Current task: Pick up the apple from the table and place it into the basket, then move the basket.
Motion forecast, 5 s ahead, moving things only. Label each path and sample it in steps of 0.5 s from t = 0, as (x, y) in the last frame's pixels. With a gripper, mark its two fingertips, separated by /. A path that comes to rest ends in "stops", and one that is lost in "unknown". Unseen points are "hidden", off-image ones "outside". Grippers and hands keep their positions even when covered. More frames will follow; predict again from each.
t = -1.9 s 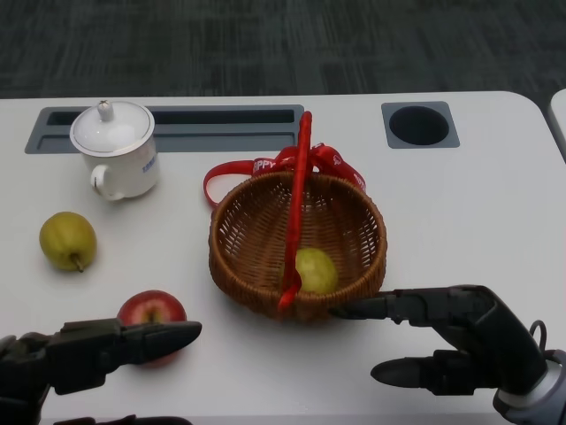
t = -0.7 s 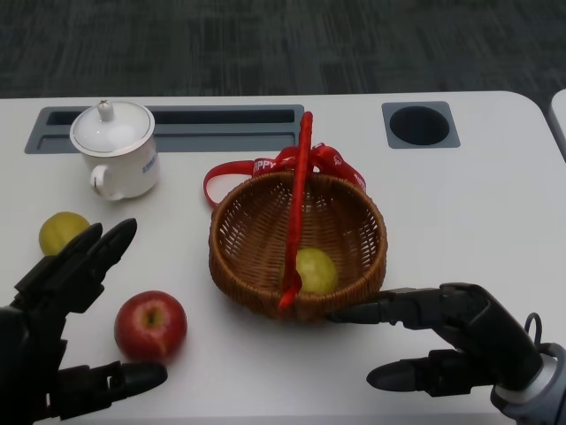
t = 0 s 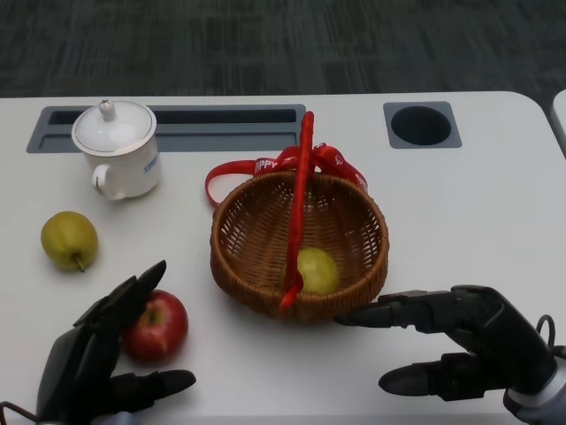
red apple: (151, 327) (141, 305) (162, 296) (169, 274) (176, 223) (211, 204) (236, 220) (248, 243) (256, 250) stops
left gripper: (195, 378)/(164, 262) (175, 344)/(132, 237) (201, 335)/(153, 228) (214, 317)/(161, 201) (222, 276)/(172, 143) (248, 258)/(215, 129) (263, 255)/(244, 130) (267, 249)/(255, 119) (240, 272)/(235, 148) (202, 313)/(201, 199) (203, 333)/(204, 220)
right gripper: (379, 382)/(334, 319) (385, 390)/(336, 323) (384, 388)/(336, 324) (383, 387)/(335, 325) (380, 387)/(332, 326) (379, 391)/(331, 330) (378, 393)/(330, 332) (374, 390)/(328, 329) (386, 348)/(335, 287) (394, 292)/(332, 236) (368, 278)/(303, 236)

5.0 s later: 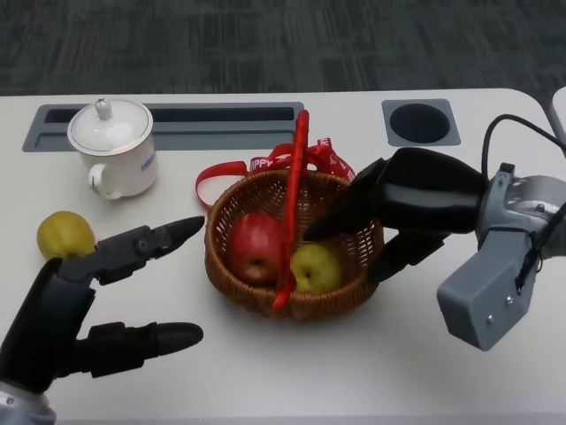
red apple: (259, 249) (264, 249) (257, 250) (256, 278) (262, 306) (254, 260) (263, 271) (283, 243) (304, 200) (325, 158) (361, 144)
wicker basket with red handle: (294, 238) (300, 234) (293, 237) (291, 257) (292, 270) (286, 239) (296, 247) (315, 225) (335, 193) (356, 160) (391, 149)
yellow-green pear: (316, 270) (327, 263) (319, 272) (317, 287) (319, 290) (313, 264) (321, 275) (335, 253) (350, 221) (364, 189) (394, 180)
left gripper: (203, 333)/(204, 220) (204, 352)/(204, 238) (206, 345)/(203, 234) (207, 338)/(200, 228) (204, 327)/(193, 217) (206, 321)/(194, 215) (207, 323)/(189, 217) (205, 334)/(185, 227) (204, 347)/(182, 240) (202, 359)/(180, 253) (207, 374)/(189, 267)
right gripper: (368, 278)/(303, 236) (402, 274)/(334, 244) (385, 282)/(313, 263) (395, 308)/(331, 302) (397, 316)/(354, 313) (379, 287)/(338, 277) (401, 294)/(353, 296) (403, 275)/(361, 271) (397, 246)/(366, 231) (391, 218)/(370, 191) (413, 215)/(395, 186)

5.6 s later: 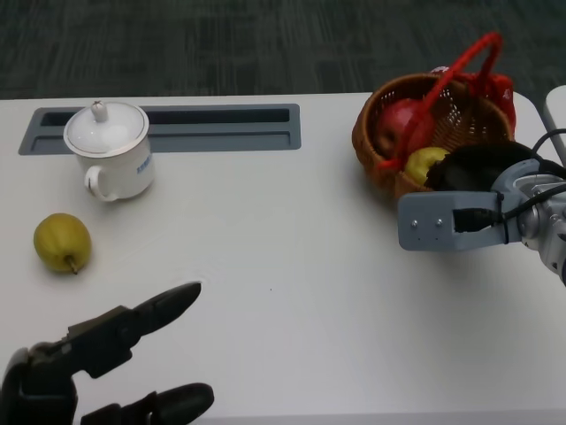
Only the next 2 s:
left gripper: (213, 392)/(200, 284) (208, 378)/(198, 275) (198, 363)/(190, 262) (178, 346)/(172, 244) (169, 351)/(163, 249)
right gripper: (440, 212)/(425, 181) (442, 200)/(428, 141) (430, 218)/(413, 134) (396, 282)/(371, 174) (351, 356)/(314, 243)

